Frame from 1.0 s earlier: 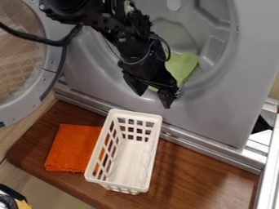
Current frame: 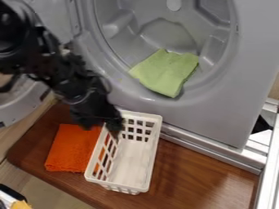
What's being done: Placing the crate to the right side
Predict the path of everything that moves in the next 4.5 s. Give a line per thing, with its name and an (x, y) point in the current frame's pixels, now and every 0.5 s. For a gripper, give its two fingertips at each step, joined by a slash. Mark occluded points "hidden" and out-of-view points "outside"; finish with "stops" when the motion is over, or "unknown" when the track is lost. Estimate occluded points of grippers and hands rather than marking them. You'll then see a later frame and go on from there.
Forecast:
white plastic crate: (125, 152) (125, 152) (127, 153) (133, 154) (141, 153) (156, 146) (191, 156) (219, 174) (225, 188) (219, 188)
black robot gripper: (86, 130)/(116, 138) (74, 139)/(102, 145) (87, 144)/(109, 148) (105, 146)/(116, 150) (115, 141)/(122, 144) (128, 134)/(135, 138) (160, 145)/(168, 148) (187, 164)/(195, 167) (194, 175)/(203, 178) (184, 172)/(212, 180)

